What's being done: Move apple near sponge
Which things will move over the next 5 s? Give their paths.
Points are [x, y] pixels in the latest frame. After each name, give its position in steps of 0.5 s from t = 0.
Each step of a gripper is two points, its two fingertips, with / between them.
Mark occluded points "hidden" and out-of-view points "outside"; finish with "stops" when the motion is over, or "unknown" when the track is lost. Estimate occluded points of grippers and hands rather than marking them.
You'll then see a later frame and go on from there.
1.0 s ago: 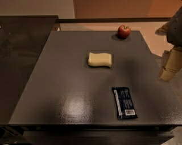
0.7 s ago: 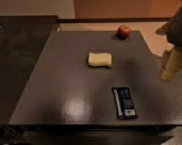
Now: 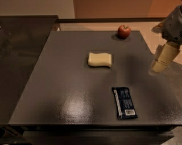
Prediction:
red apple: [124, 32] [124, 32] [124, 32] [124, 32] [124, 32] [124, 32] [124, 32] [124, 32] [124, 32] [123, 32] [120, 33]
robot gripper: [152, 73]/[153, 30] [142, 67]/[147, 29] [135, 61]/[144, 28] [130, 57]/[142, 29] [128, 54]/[141, 30] [124, 52]/[138, 30] [122, 49]/[136, 30] [120, 46]/[134, 29] [119, 42]/[131, 28] [118, 40]/[127, 28] [118, 37]/[123, 31]

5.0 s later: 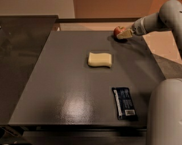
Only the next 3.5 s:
red apple: [120, 33] [121, 32] [120, 34] [117, 37] [113, 44] [109, 47] [107, 48] [106, 49]
yellow sponge: [100, 60] [100, 60] [100, 60] [100, 60] [100, 60] [99, 60] [97, 61] [96, 61]
robot gripper: [118, 37]/[123, 31] [119, 37]/[123, 30] [118, 38]/[123, 31] [117, 42]/[121, 33] [113, 49]/[117, 39] [110, 53]/[114, 42] [108, 54]/[111, 42] [107, 55]/[110, 43]

